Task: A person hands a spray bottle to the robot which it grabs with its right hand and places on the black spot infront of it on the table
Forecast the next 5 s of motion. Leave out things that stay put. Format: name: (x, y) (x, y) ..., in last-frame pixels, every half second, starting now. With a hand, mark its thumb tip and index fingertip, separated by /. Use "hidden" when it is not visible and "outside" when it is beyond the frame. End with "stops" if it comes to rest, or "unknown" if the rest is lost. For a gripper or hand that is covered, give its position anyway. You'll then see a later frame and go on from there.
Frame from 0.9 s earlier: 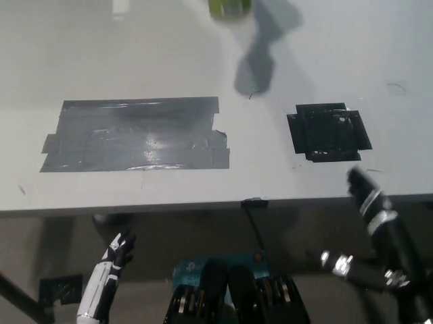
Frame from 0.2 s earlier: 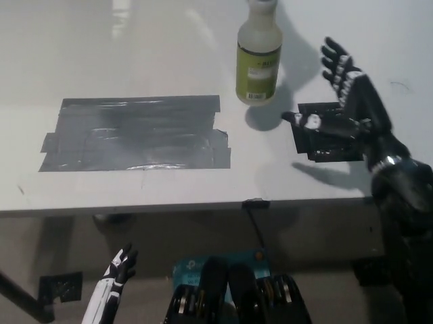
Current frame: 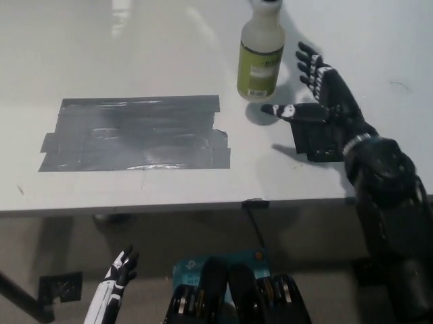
spray bottle with green label: (261, 47) (265, 51) (258, 49) (255, 51) (263, 43) (292, 38) (351, 54) (358, 69) (347, 76) (346, 83) (344, 83)
left robot hand: (123, 251)/(131, 246) (124, 248)/(132, 242) (124, 245)/(133, 240) (126, 235)/(134, 229) (126, 232)/(135, 227) stops
right robot hand: (261, 108)/(300, 43) (231, 57)/(282, 6) (225, 49)/(275, 3) (221, 66)/(271, 26) (236, 40)/(271, 17) (265, 29)/(301, 9) (324, 54)/(360, 38) (330, 73)/(366, 59) (318, 81)/(354, 67) (317, 88)/(354, 74) (311, 109)/(355, 85)

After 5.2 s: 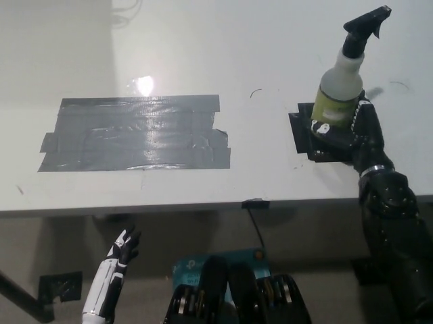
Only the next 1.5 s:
right robot hand: (306, 122)/(356, 90) (351, 111)/(401, 56) (370, 181)/(416, 113) (300, 297)/(346, 207)

